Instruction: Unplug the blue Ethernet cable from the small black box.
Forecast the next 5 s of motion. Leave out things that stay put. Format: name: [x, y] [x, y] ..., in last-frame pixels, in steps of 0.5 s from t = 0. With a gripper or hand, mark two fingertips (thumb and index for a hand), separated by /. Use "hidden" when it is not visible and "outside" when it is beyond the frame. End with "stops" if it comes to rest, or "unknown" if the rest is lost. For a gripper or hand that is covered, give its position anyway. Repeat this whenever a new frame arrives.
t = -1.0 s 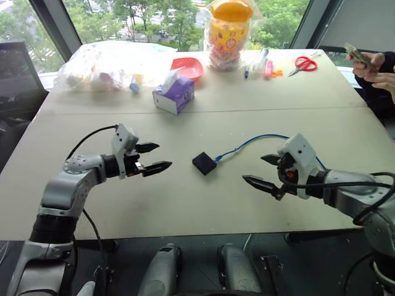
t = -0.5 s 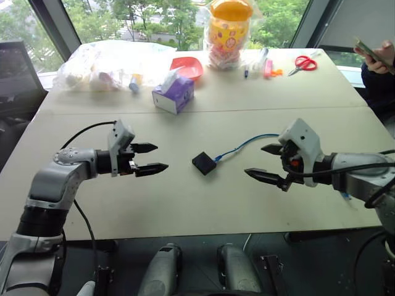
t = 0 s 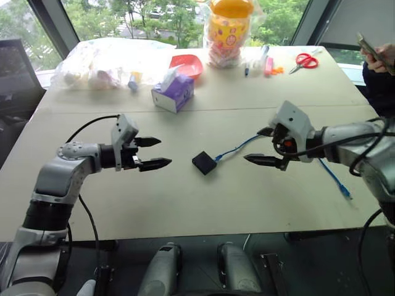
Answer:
small black box: [204, 163] [204, 163] [197, 157] [199, 115] [192, 118] [193, 119] [192, 123] [192, 125] [192, 126] [191, 132] [190, 135]
blue Ethernet cable: [288, 138] [288, 138] [283, 141] [281, 136] [278, 141] [278, 142] [278, 146] [277, 151] [277, 155] stops
smartphone: [376, 54] [375, 54] [364, 55] [368, 58] [364, 58] [365, 59] stops
left gripper: [162, 141]/[172, 160] [162, 141]/[173, 160] [160, 141]/[173, 160] [166, 127]/[180, 144] [183, 112]/[199, 125] [195, 117]/[197, 123] [193, 121]/[195, 127] [193, 122]/[194, 128] [193, 123]/[193, 129] [191, 128]/[191, 135] [190, 130]/[190, 137]
right gripper: [257, 133]/[243, 157] [227, 147]/[222, 163] [211, 158]/[210, 163] [211, 119]/[211, 121] [208, 121]/[207, 125] [209, 120]/[208, 127] [209, 119]/[204, 134] [207, 125]/[202, 137] [206, 131]/[200, 139] [205, 138]/[201, 145] [204, 141]/[201, 146]
hand on the left: [375, 49]/[361, 51] [375, 47]/[360, 52] [363, 47]/[350, 53] [367, 47]/[354, 55] [362, 49]/[349, 56] [364, 53]/[351, 56] [363, 51]/[349, 56] [363, 52]/[350, 57] stops

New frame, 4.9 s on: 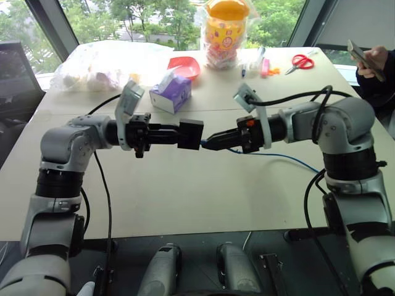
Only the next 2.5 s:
small black box: [190, 134] [188, 136] [185, 135] [197, 133] [209, 136] [204, 141]
blue Ethernet cable: [278, 155] [278, 158] [294, 153] [306, 141] [309, 136] [305, 136]
left gripper: [191, 130]/[191, 137] [189, 132]/[189, 139] [185, 131]/[185, 138] [197, 129]/[198, 136] [207, 133]/[211, 139] [201, 138]/[207, 151]
right gripper: [205, 141]/[201, 146] [201, 143]/[199, 146] [222, 150]/[221, 154] [237, 130]/[236, 138] [257, 118]/[247, 130] [270, 123]/[251, 140]

